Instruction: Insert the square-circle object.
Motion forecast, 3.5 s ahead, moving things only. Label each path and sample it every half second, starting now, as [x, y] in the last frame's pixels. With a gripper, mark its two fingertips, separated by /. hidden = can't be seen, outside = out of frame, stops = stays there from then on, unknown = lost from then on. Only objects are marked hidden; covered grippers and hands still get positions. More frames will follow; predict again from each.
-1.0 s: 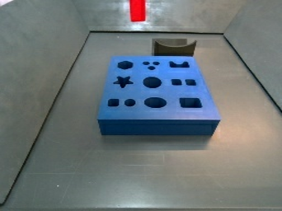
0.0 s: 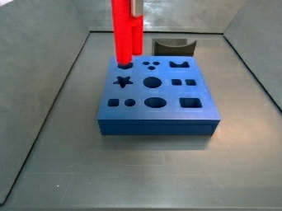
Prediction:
red square-circle peg: [127, 23] [127, 31] [125, 43] [123, 65] [121, 80] [116, 83] [115, 97] [114, 106]
blue block with shaped holes: [157, 93] [157, 93] [157, 93] [157, 93] [157, 93] [154, 94] [153, 97] [152, 98]
white robot gripper: [138, 16]/[125, 15] [134, 27]/[125, 24] [129, 42]/[125, 37] [122, 67]/[124, 59] [120, 80]/[121, 73] [114, 84]/[116, 76] [112, 101]/[114, 92] [111, 111]/[113, 102]

